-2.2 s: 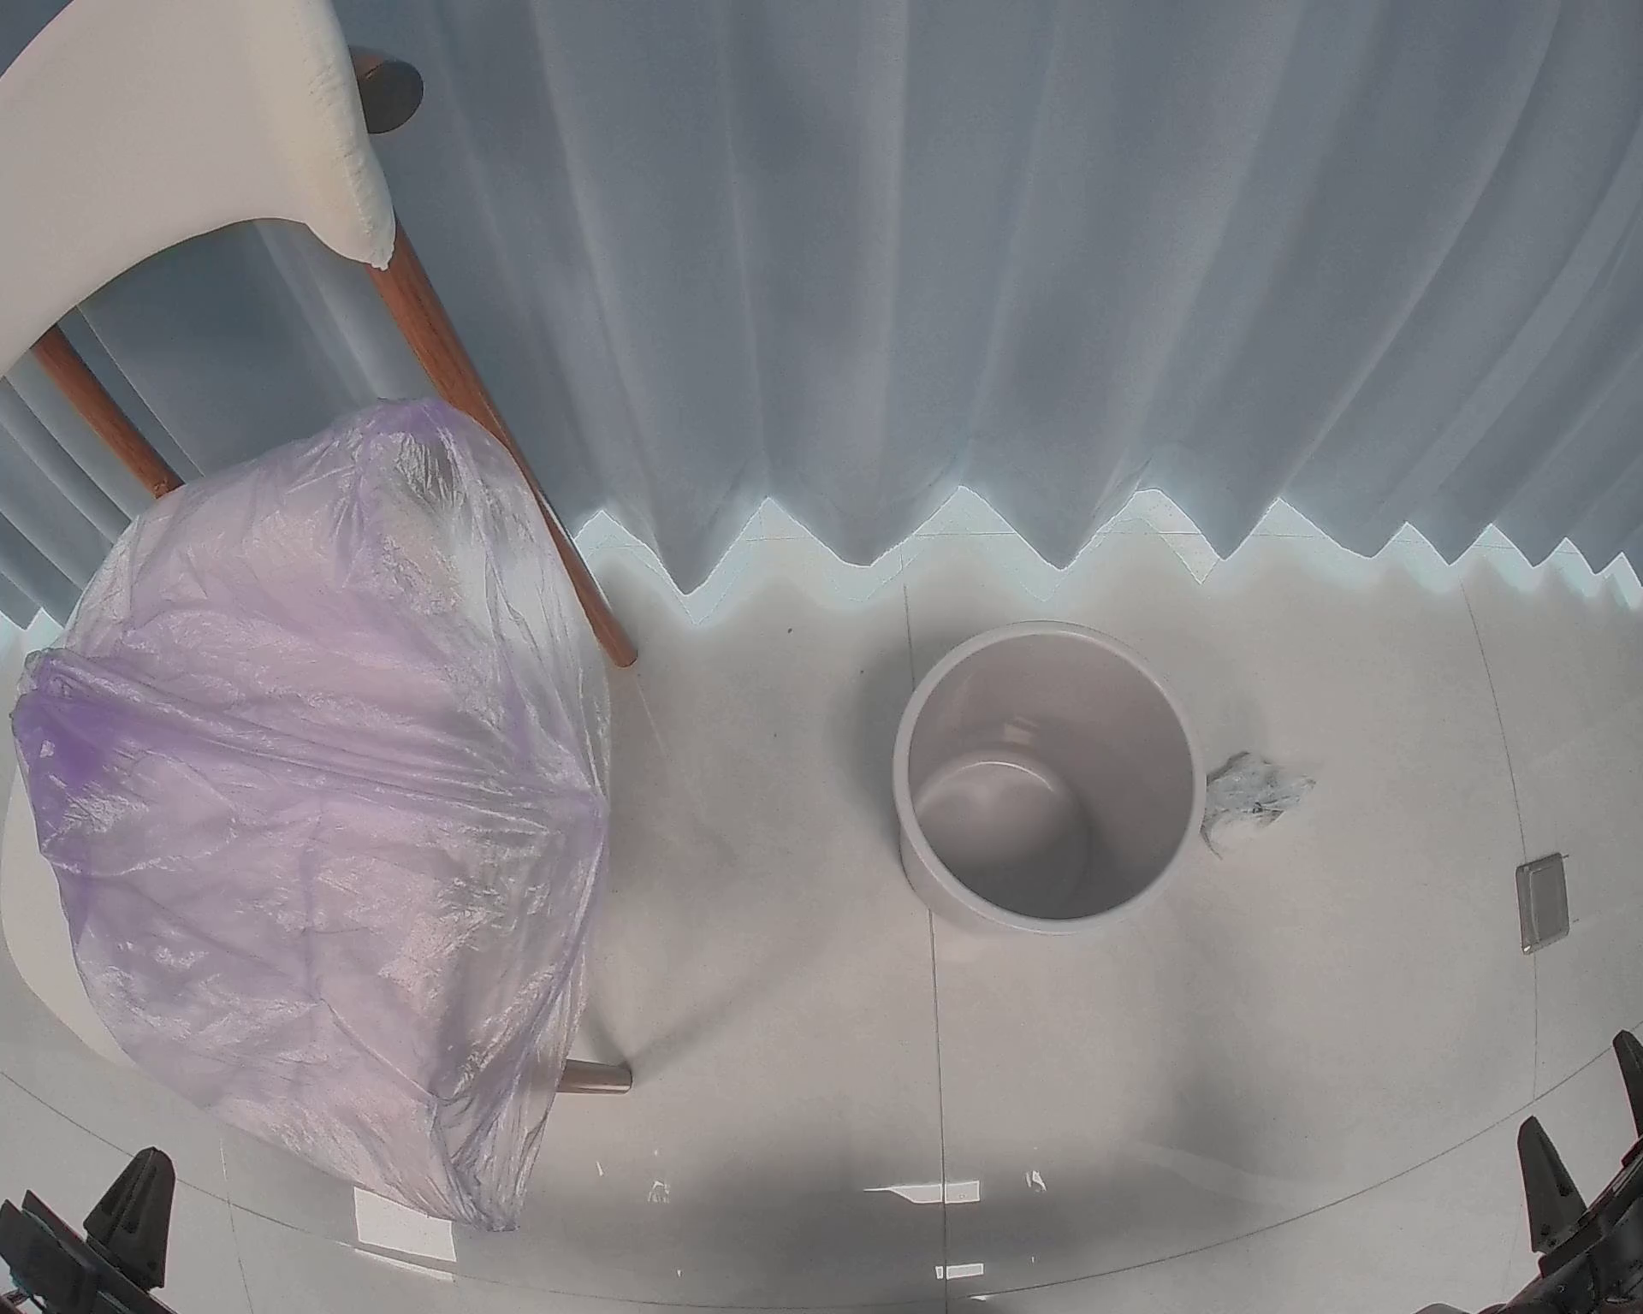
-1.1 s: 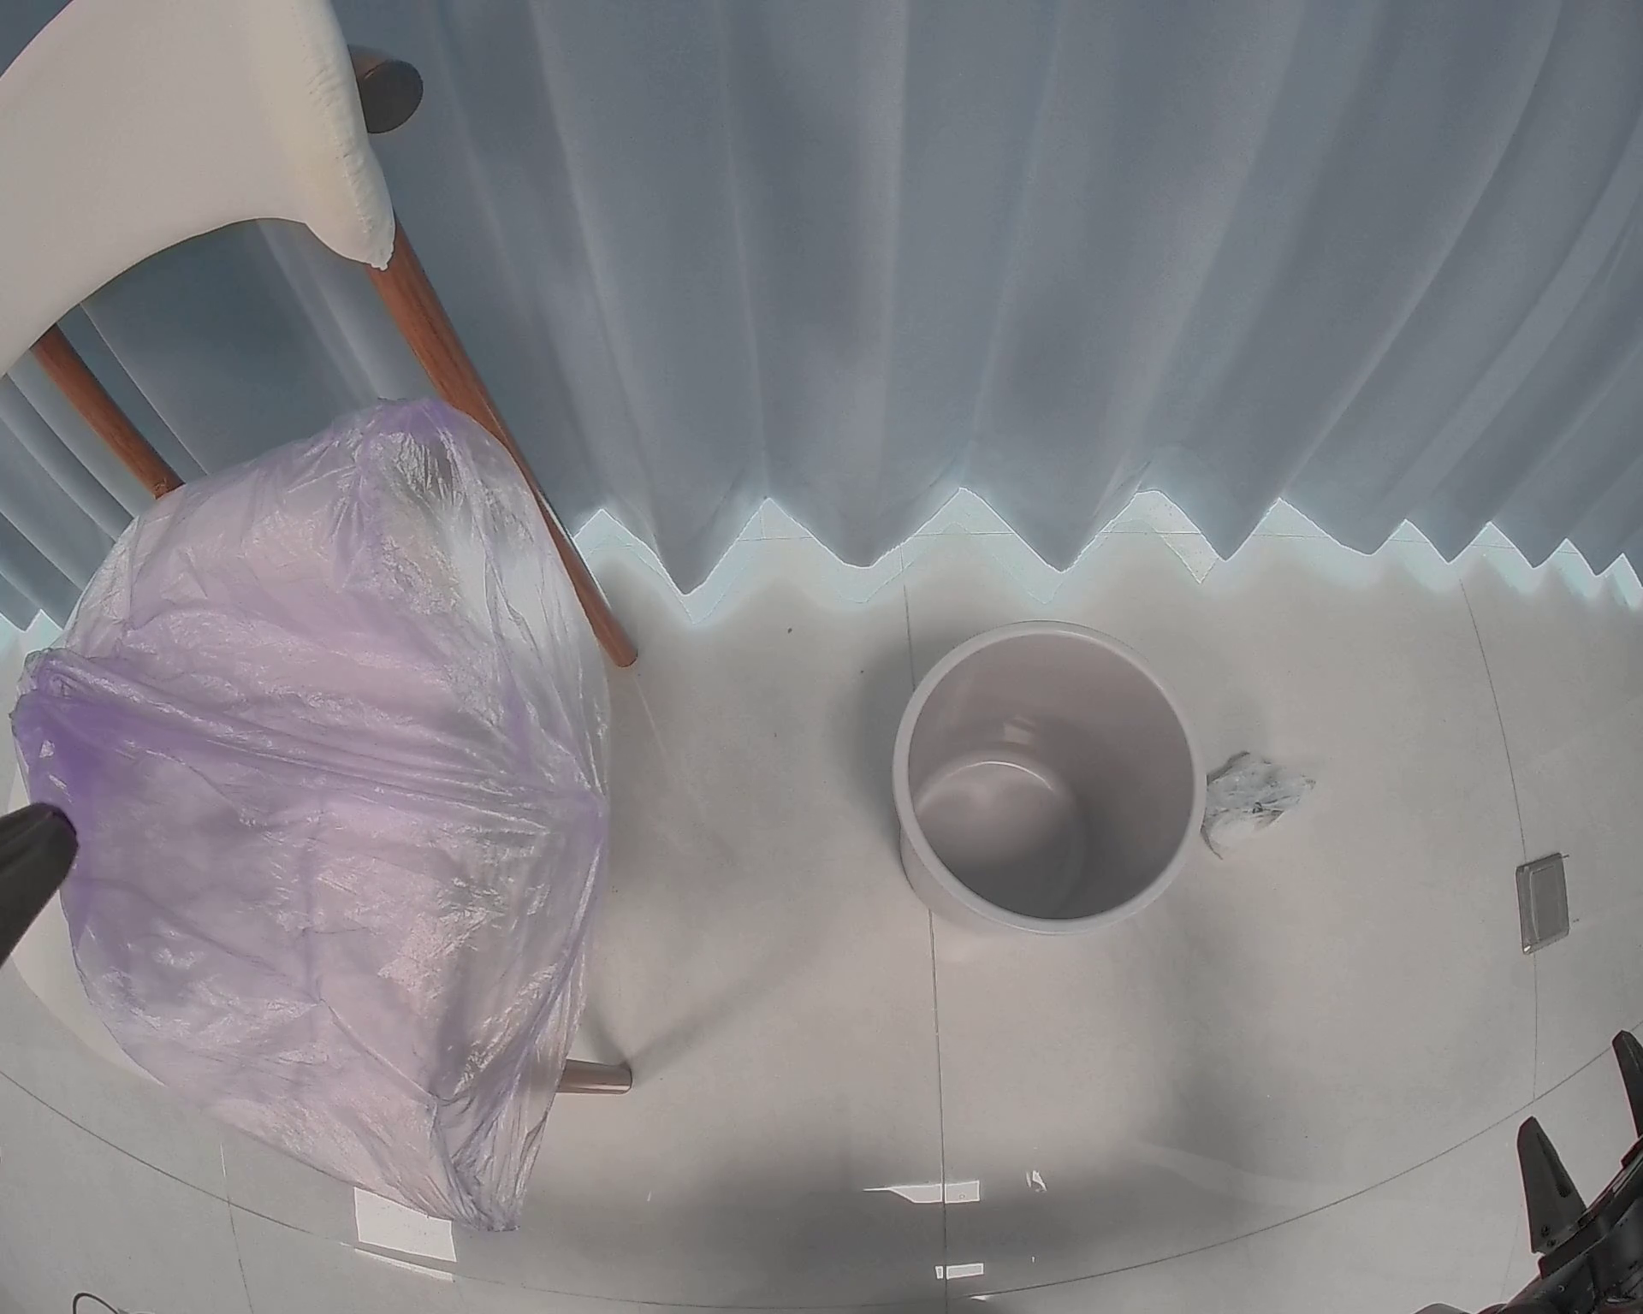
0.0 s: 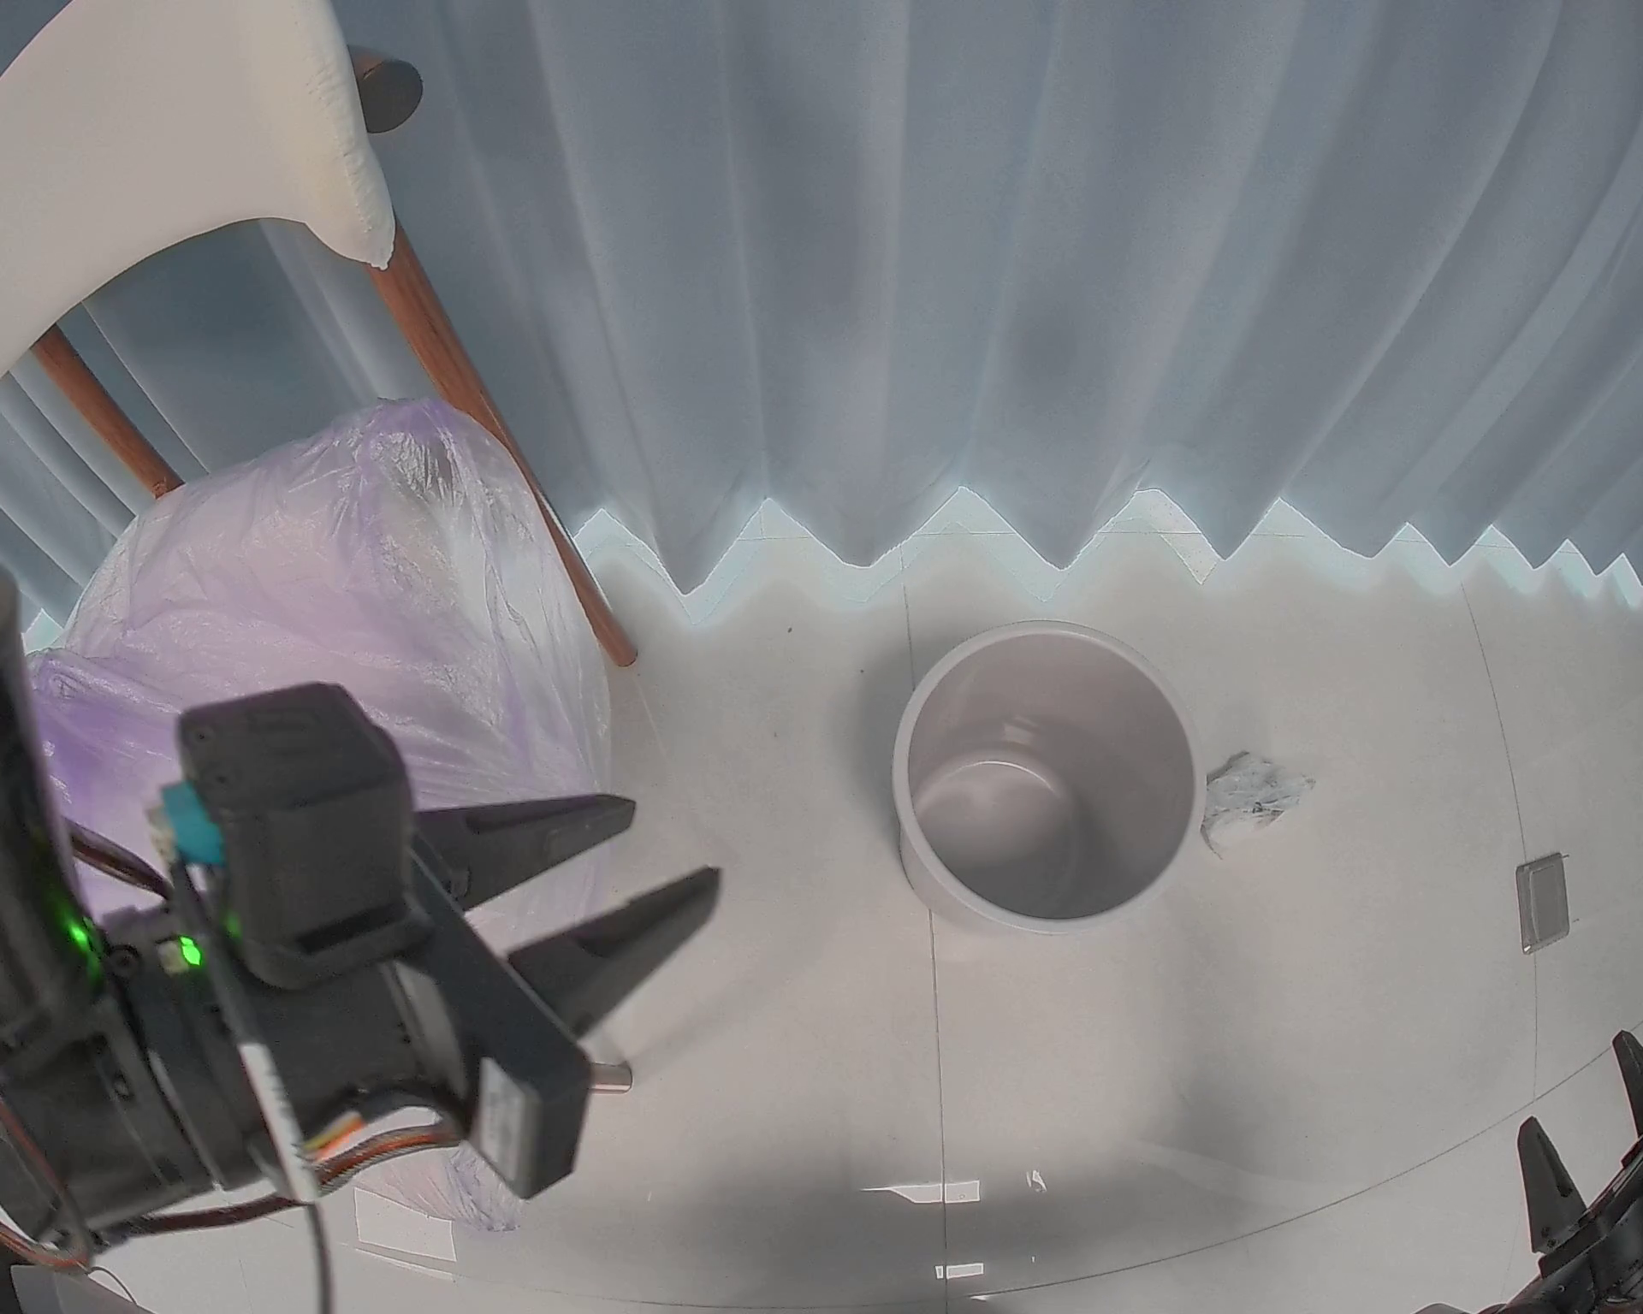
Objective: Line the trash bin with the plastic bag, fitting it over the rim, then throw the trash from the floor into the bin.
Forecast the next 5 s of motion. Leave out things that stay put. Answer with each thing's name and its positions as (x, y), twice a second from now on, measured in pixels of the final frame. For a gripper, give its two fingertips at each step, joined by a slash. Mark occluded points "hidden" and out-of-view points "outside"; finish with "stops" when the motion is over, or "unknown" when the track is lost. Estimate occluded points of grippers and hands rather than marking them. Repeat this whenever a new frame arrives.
purple plastic bag: (329, 803) (329, 803) (329, 803) (327, 803) (323, 803) (324, 803) (324, 800) (310, 791) (341, 809) (489, 832) (779, 888)
robot's left gripper: (636, 822)/(711, 888) (554, 765)/(765, 933) (548, 734)/(675, 932) (581, 705)/(681, 890) (579, 742)/(681, 909) (444, 786)/(562, 923) (524, 857)/(530, 865) (397, 718)/(408, 725) (403, 645)/(415, 651) (548, 603)/(557, 605) (990, 777)/(1008, 789)

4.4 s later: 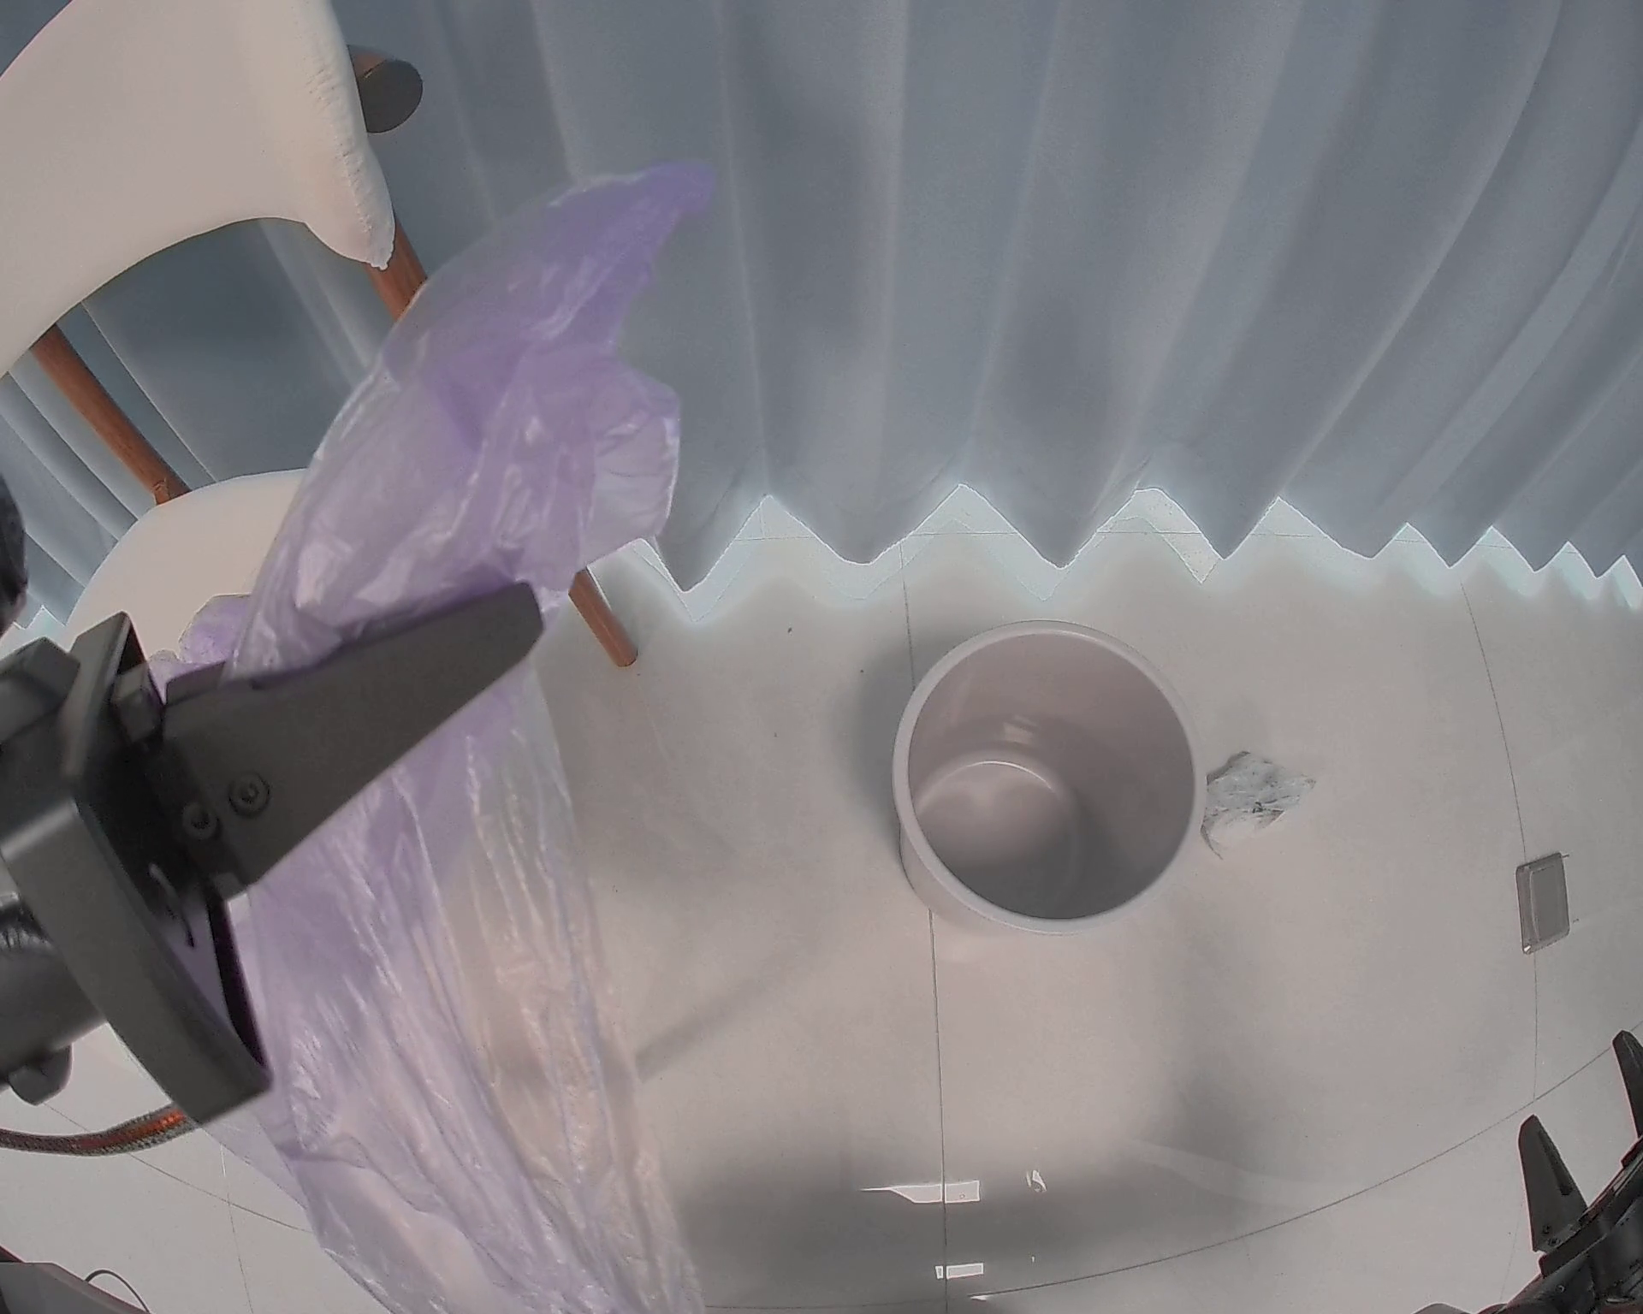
purple plastic bag: (431, 821) (721, 877) (1010, 933) (1047, 857) (1039, 784) (1037, 854) (1009, 895) (981, 983) (969, 998) (961, 993) (955, 980)
robot's left gripper: (525, 618)/(535, 622) (870, 689)/(885, 697) (1310, 755)/(1330, 763) (1170, 561)/(1181, 562) (1120, 524)/(1129, 523) (1185, 625)/(1196, 626) (1184, 706)/(1194, 708) (1118, 903)/(1127, 909) (1141, 963)/(1150, 970) (1079, 798)/(1087, 802) (1104, 761)/(1112, 767)

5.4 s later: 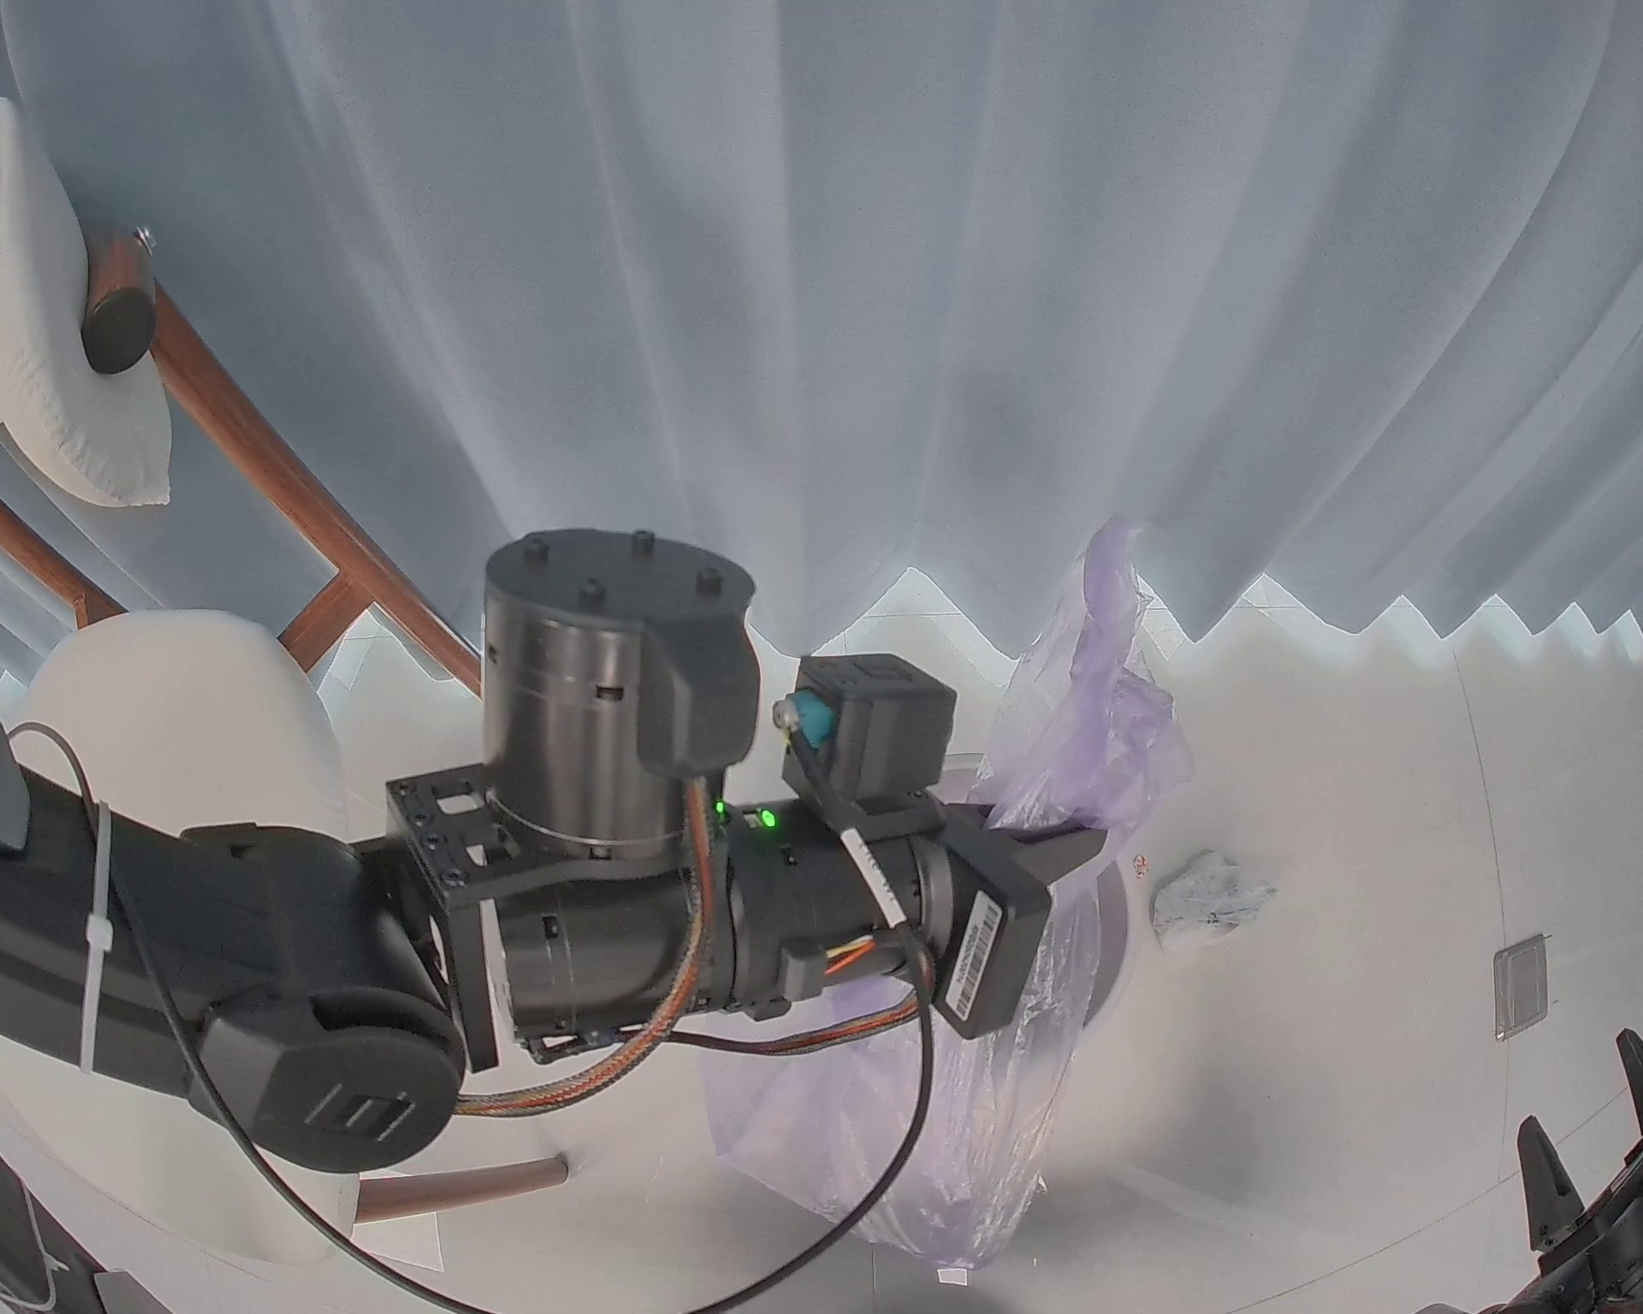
purple plastic bag: (950, 970) (979, 954) (999, 945) (1007, 945) (1015, 945) (1014, 945) (1037, 914) (1032, 896) (981, 945) (976, 947) (968, 965)
robot's left gripper: (1092, 825)/(1100, 831) (1121, 758)/(1131, 762) (1145, 763)/(1154, 767) (1152, 769)/(1162, 772) (1149, 777)/(1159, 780) (1154, 774)/(1164, 777) (1151, 770)/(1161, 772) (1127, 809)/(1137, 812) (1067, 870)/(1076, 872) (1057, 916)/(1066, 919) (1037, 971)/(1046, 974)
robot's right gripper: (1523, 1131)/(1614, 1046) (1586, 1048)/(1640, 972) (1314, 1179)/(1364, 1089) outside/(1102, 1253) (881, 1263)/(887, 1259) (799, 1221)/(806, 1220) (852, 947)/(857, 950) (906, 915)/(911, 919) (894, 1213)/(900, 1212) (1170, 1029)/(1174, 1031) (1267, 801)/(1271, 802)

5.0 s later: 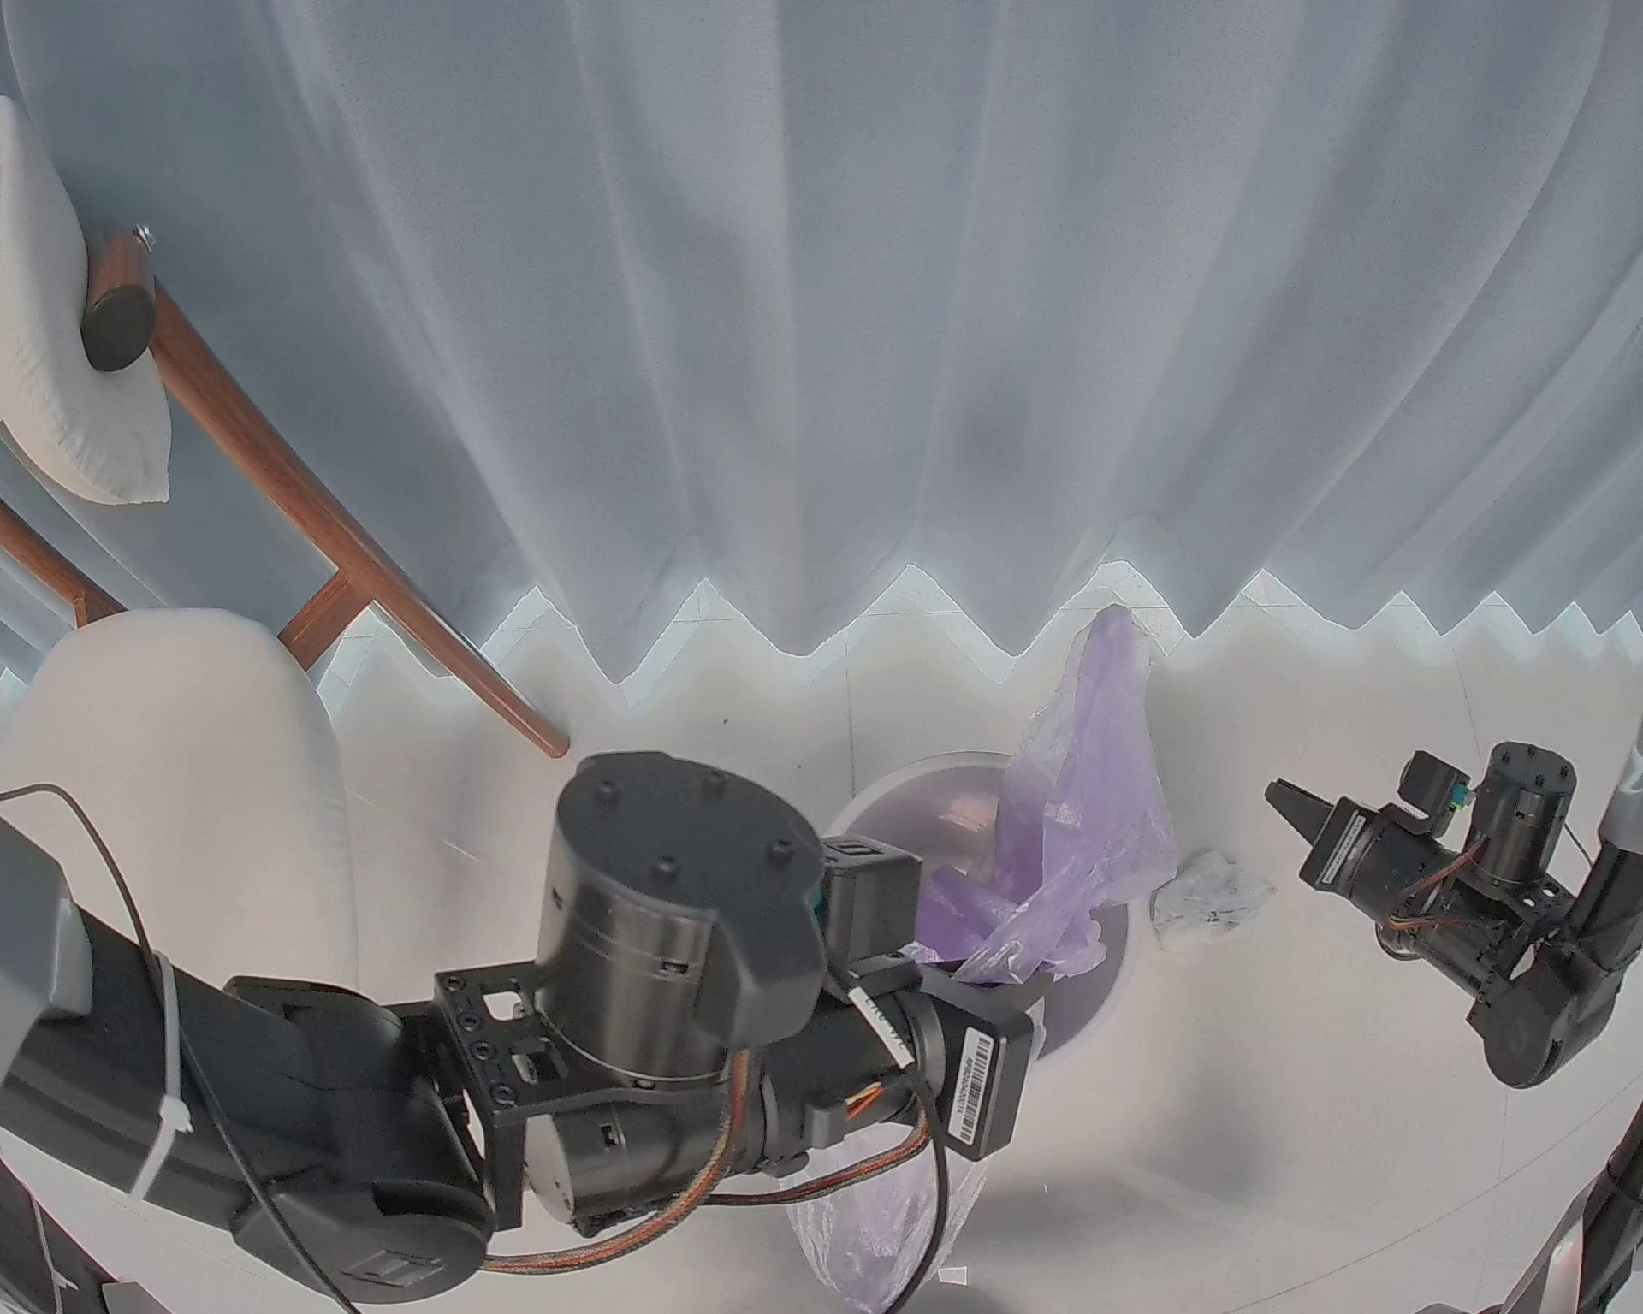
purple plastic bag: (968, 965) (951, 991) (937, 1002) (941, 1006) (970, 1013) (990, 1029) (991, 1032) (986, 1019) (980, 1006) (983, 1000) (996, 992)
robot's left gripper: (1037, 971)/(1046, 974) (996, 1000)/(1005, 1004) (970, 1026)/(979, 1030) (974, 1044)/(982, 1048) (1007, 1100)/(1015, 1104) (1020, 1121)/(1028, 1126) (1034, 1137)/(1042, 1142) (1016, 1109)/(1035, 1120) (890, 1015)/(1055, 1082) (777, 1101)/(924, 1190) (885, 1073)/(894, 1078)
robot's right gripper: (1267, 801)/(1271, 802) (1061, 875)/(1066, 873) (952, 981)/(957, 978) (1163, 830)/(1168, 830) (1251, 907)/(1284, 937) (1156, 983)/(1202, 1016) (1086, 999)/(1151, 1022) (1113, 943)/(1117, 943) (1083, 850)/(1087, 847) (1088, 831)/(1092, 828) (1102, 791)/(1106, 788)

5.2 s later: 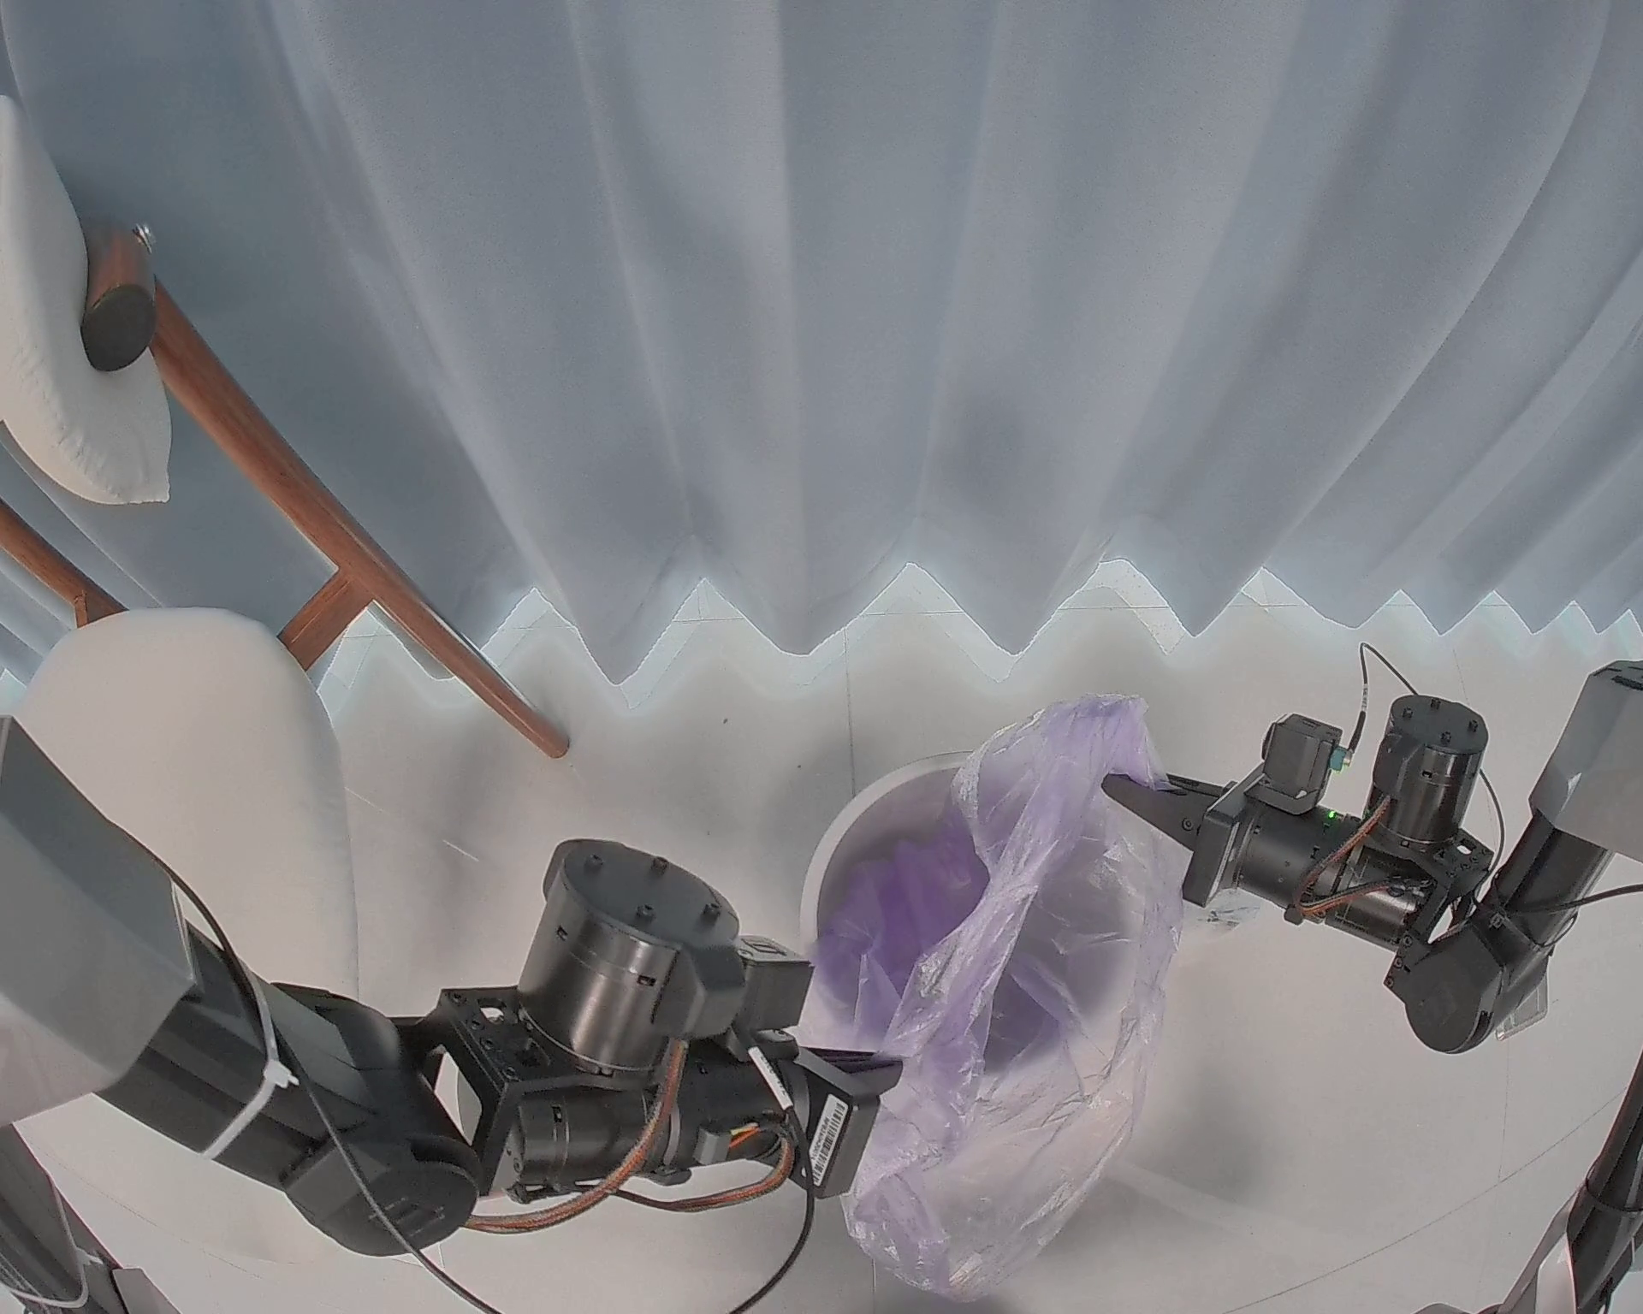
purple plastic bag: (1001, 988) (984, 970) (962, 971) (912, 951) (856, 924) (847, 870) (849, 810) (849, 816) (847, 839) (870, 908) (875, 915)
robot's left gripper: (887, 1068)/(894, 1071) (875, 933)/(882, 934) (807, 901)/(814, 901) (754, 827)/(760, 825) (713, 755)/(719, 752) (719, 646)/(724, 642) (743, 648)/(748, 644) (674, 713)/(679, 711) (673, 777)/(679, 775) (709, 877)/(715, 877) (705, 850)/(711, 849)
robot's right gripper: (1107, 791)/(1111, 789) (1119, 817)/(1123, 814) (1137, 838)/(1141, 835) (1103, 852)/(1107, 849) (1069, 873)/(1073, 869) (1042, 853)/(1046, 851) (1047, 784)/(1051, 783) (1029, 772)/(1034, 771) (1026, 754)/(1088, 756) (1127, 747)/(1182, 797) (1061, 879)/(1151, 906)

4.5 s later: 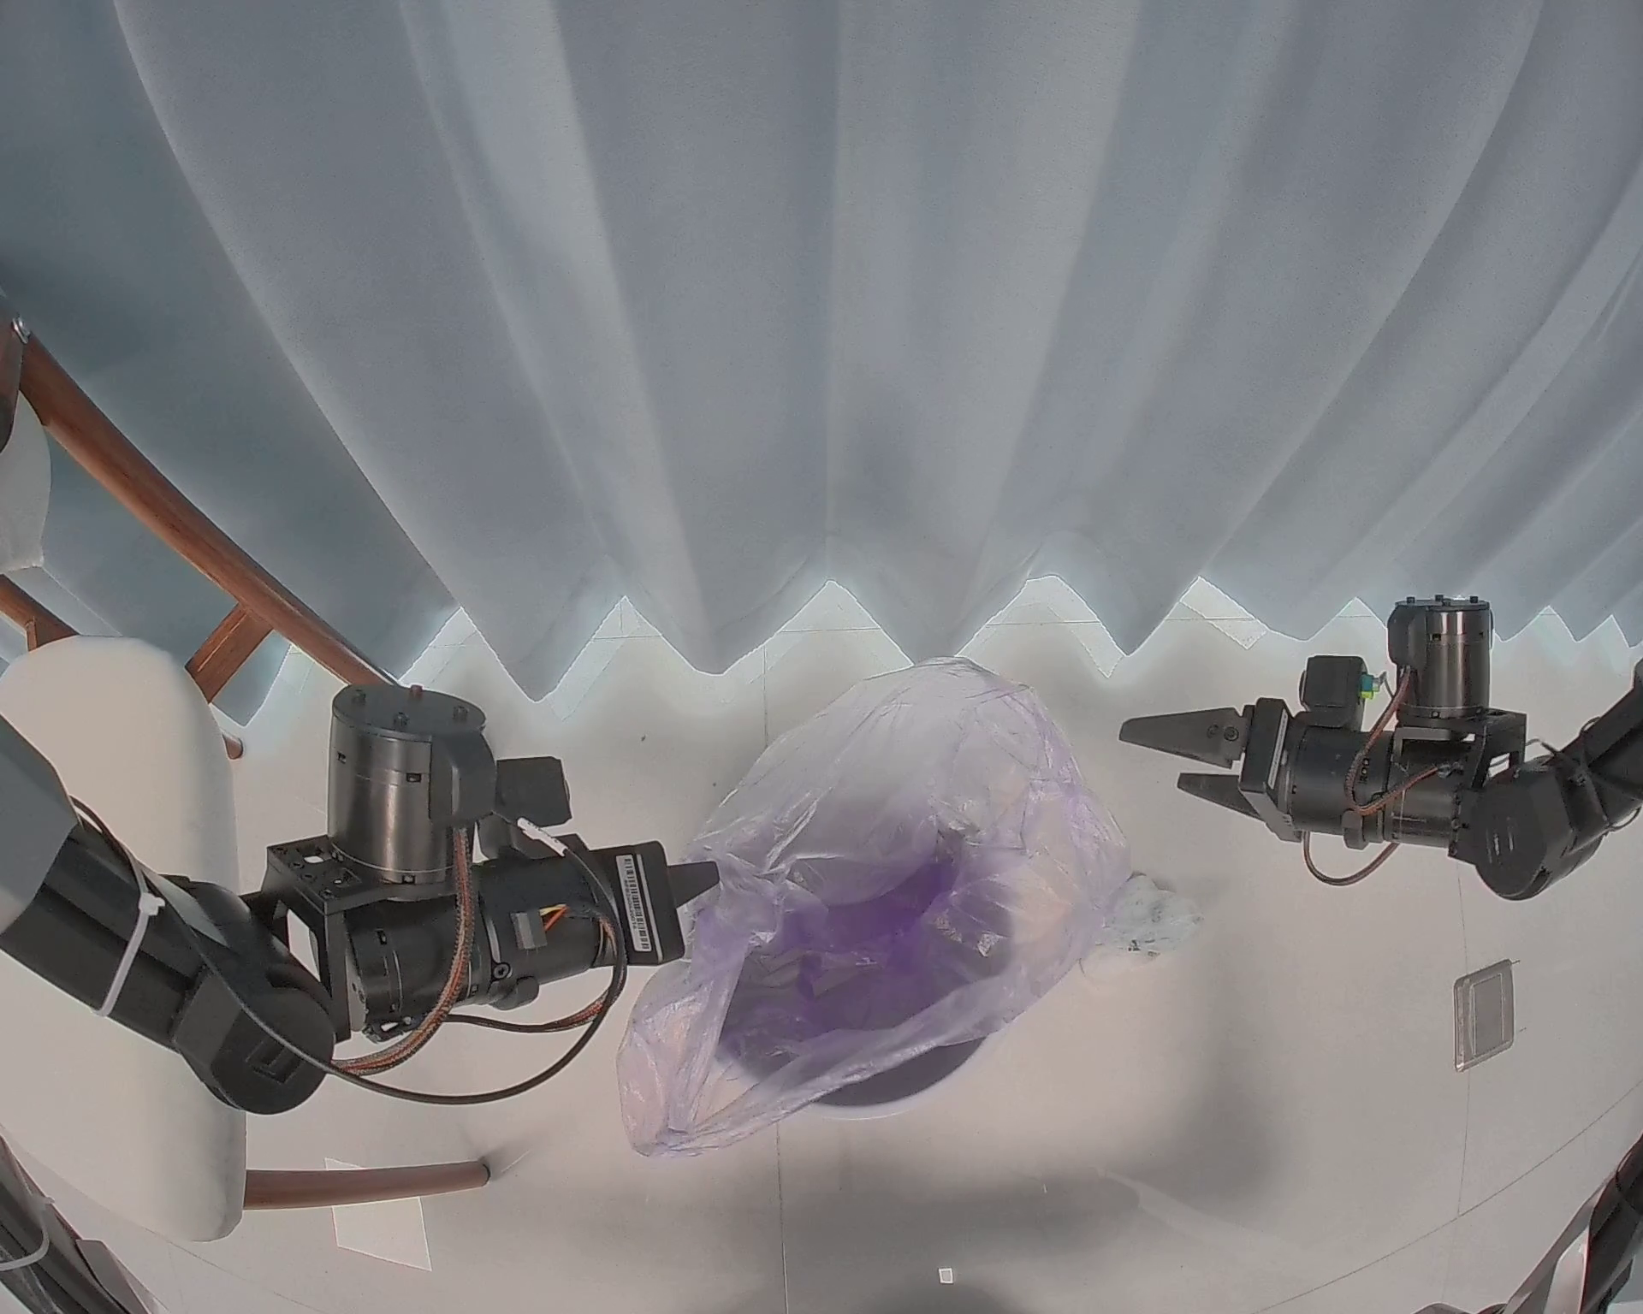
purple plastic bag: (870, 908) (875, 915) (879, 921) (869, 910) (851, 886) (833, 862) (823, 864) (817, 869) (822, 872) (829, 889) (833, 914)
robot's left gripper: (709, 877)/(715, 877) (705, 850)/(711, 849) (711, 830)/(717, 829) (709, 839)/(715, 838) (670, 900)/(676, 900) (611, 895)/(617, 896) (589, 876)/(594, 876) (593, 927)/(598, 927) (594, 929)/(599, 930) (576, 966)/(582, 966) (578, 1002)/(584, 1002)
robot's right gripper: (1127, 747)/(1182, 797) (1061, 879)/(1151, 906) (1043, 1034)/(1143, 1027) (1059, 1017)/(1066, 1016) (1080, 906)/(1085, 905) (1048, 729)/(1052, 728) (1021, 733)/(1025, 732) (1010, 783)/(1014, 782) (1005, 735)/(1009, 734) (1037, 772)/(1041, 772) (1060, 783)/(1063, 782)

